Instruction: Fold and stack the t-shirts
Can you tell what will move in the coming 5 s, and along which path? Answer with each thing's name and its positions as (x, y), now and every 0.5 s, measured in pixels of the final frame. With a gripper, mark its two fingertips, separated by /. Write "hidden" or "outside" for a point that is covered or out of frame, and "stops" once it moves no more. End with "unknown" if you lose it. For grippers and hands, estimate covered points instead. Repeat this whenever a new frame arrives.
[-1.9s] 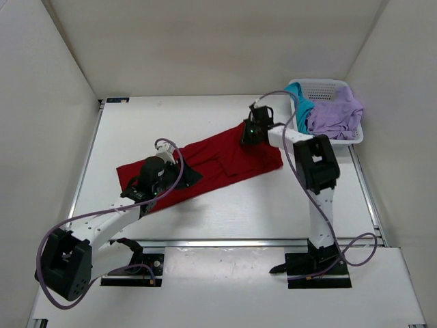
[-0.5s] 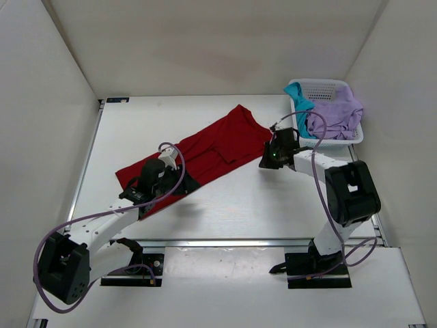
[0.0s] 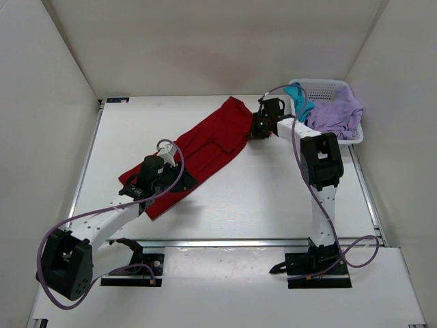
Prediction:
red t-shirt: (195, 156) (193, 156) (193, 156) (215, 162) (234, 167) (234, 167) (234, 169) (237, 159) (239, 152) (239, 149) (240, 146)
robot's left gripper: (191, 182)/(198, 182) (189, 177)/(196, 177) (186, 177)/(193, 177) (192, 185)/(200, 186) (187, 214)/(196, 215) (193, 220)/(200, 222) (196, 230)/(196, 230) (201, 189)/(201, 189) (214, 149)/(214, 149) (211, 149)/(211, 149) (209, 137)/(212, 135)
robot's right gripper: (247, 137)/(249, 137) (224, 157)/(231, 157) (202, 175)/(206, 175) (252, 172)/(254, 173) (258, 193)/(265, 195) (253, 231)/(258, 231) (251, 241)/(253, 241) (264, 192)/(265, 193) (270, 166)/(272, 167) (268, 154)/(270, 154) (263, 143)/(268, 144)

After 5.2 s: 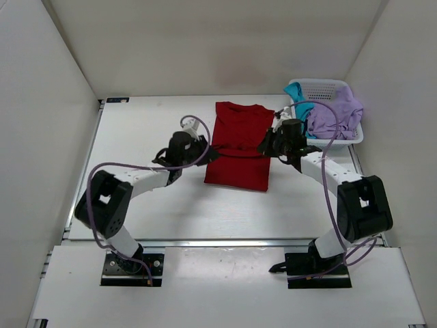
red t-shirt: (240, 146) (239, 150) (237, 152) (237, 152) (237, 152) (237, 152) (237, 154) (237, 163) (235, 167) (238, 152) (237, 143)
robot's left gripper: (217, 154)/(219, 154) (212, 186)/(213, 186) (203, 188)/(205, 188) (201, 190)/(206, 190) (203, 195)/(209, 194) (205, 195)/(209, 195) (207, 194)/(207, 194) (197, 216)/(197, 216) (199, 172)/(199, 172) (209, 129)/(209, 129) (204, 121)/(205, 120)
robot's right gripper: (256, 148)/(258, 149) (233, 166)/(235, 166) (229, 159)/(231, 159) (245, 155)/(247, 156) (257, 186)/(260, 186) (263, 190)/(270, 192) (262, 194)/(264, 195) (257, 223)/(259, 223) (265, 184)/(267, 184) (268, 136)/(270, 137) (260, 123)/(266, 125)

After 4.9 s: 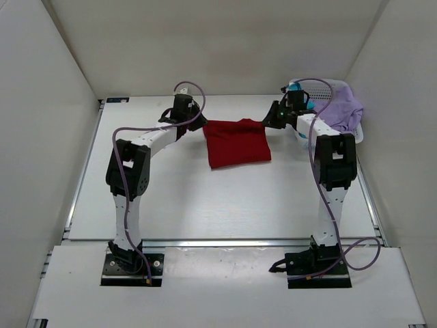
red t-shirt: (237, 143) (237, 143) (238, 147) (240, 152) (243, 156) (186, 141) (140, 129) (131, 127) (126, 126) stops
robot's left gripper: (205, 123)/(206, 122) (215, 130)/(216, 130) (217, 168)/(217, 168) (200, 167)/(210, 164) (212, 160)/(213, 159) (180, 137)/(180, 137) (127, 136)/(127, 136) (108, 138)/(108, 138) (110, 148)/(111, 135) (131, 140)/(131, 140) (160, 122)/(160, 122)
robot's right gripper: (262, 123)/(265, 125) (254, 130)/(256, 130) (252, 163)/(254, 164) (250, 164)/(257, 166) (248, 171)/(256, 171) (247, 173)/(253, 173) (238, 180)/(244, 179) (241, 185)/(247, 185) (238, 190)/(247, 189) (242, 193)/(243, 193) (240, 164)/(242, 164)

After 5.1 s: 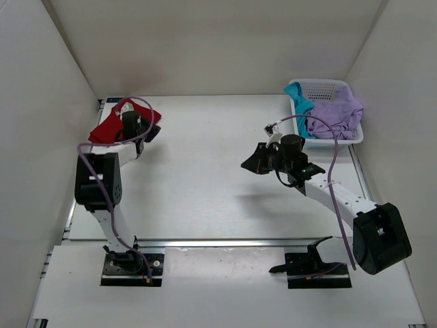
teal t-shirt: (301, 109) (301, 109) (301, 109) (301, 109) (301, 109) (301, 109) (301, 109) (300, 108) (295, 108) (275, 110) (247, 132)
robot's left gripper: (159, 127)/(159, 127) (156, 132)/(156, 132) (149, 122)/(149, 122) (217, 121)/(218, 120) (231, 190)/(233, 190) (225, 196)/(227, 197) (217, 189)/(219, 189) (215, 189)/(218, 190) (218, 190)/(220, 190) (207, 173)/(209, 172) (175, 154)/(178, 153)
robot's right gripper: (241, 164)/(243, 164) (246, 167)/(247, 167) (247, 163)/(249, 164) (292, 110)/(298, 112) (313, 109)/(320, 115) (310, 100)/(316, 105) (306, 99)/(312, 103) (301, 104)/(304, 105) (302, 91)/(304, 92) (314, 24)/(316, 23) (253, 47)/(254, 45)

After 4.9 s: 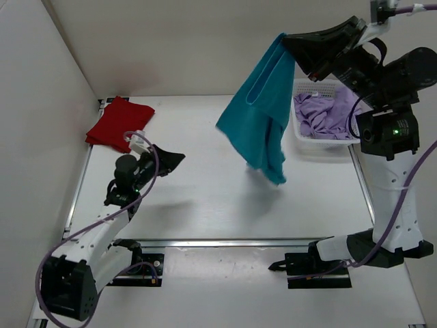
teal t-shirt: (262, 111) (210, 186) (206, 190) (206, 189) (206, 189) (206, 189) (206, 189) (205, 189) (205, 185) (218, 163) (230, 150)
robot's left gripper: (182, 156)/(184, 155) (168, 165)/(170, 164) (179, 174)/(181, 173) (196, 181)/(205, 177) (201, 180)/(206, 174) (205, 176)/(209, 169) (205, 167)/(207, 165) (196, 152)/(196, 152) (172, 161)/(172, 161) (163, 168)/(163, 168) (159, 161)/(159, 161)
robot's right gripper: (280, 37)/(282, 34) (188, 116)/(189, 116) (194, 111)/(200, 110) (223, 100)/(230, 98) (248, 162)/(256, 160) (246, 178)/(253, 176) (243, 185)/(250, 183) (233, 203)/(240, 202) (233, 193)/(234, 193) (252, 106)/(254, 106) (258, 97)/(259, 98)

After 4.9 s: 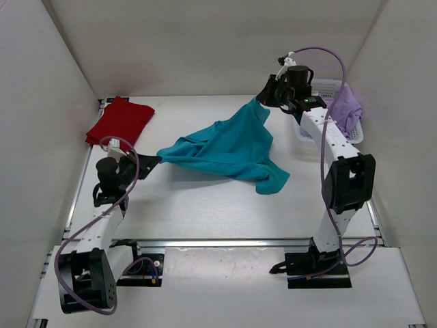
teal t-shirt: (231, 148) (223, 157) (224, 158) (225, 159) (226, 160) (226, 160) (226, 160) (225, 161) (226, 161) (225, 160) (223, 157)
robot's left gripper: (160, 157)/(160, 157) (163, 190)/(163, 190) (167, 185)/(167, 185) (170, 180)/(170, 180) (162, 175)/(162, 175) (159, 172)/(159, 172) (158, 180)/(158, 180) (161, 187)/(161, 187) (166, 186)/(166, 186) (174, 172)/(174, 172) (120, 92)/(120, 92)
robot's right gripper: (257, 98)/(259, 98) (259, 118)/(265, 119) (278, 174)/(286, 178) (276, 168)/(278, 169) (259, 199)/(265, 199) (277, 203)/(284, 206) (276, 171)/(280, 173) (281, 200)/(290, 204) (282, 210)/(286, 212) (285, 190)/(287, 191) (323, 82)/(326, 82)

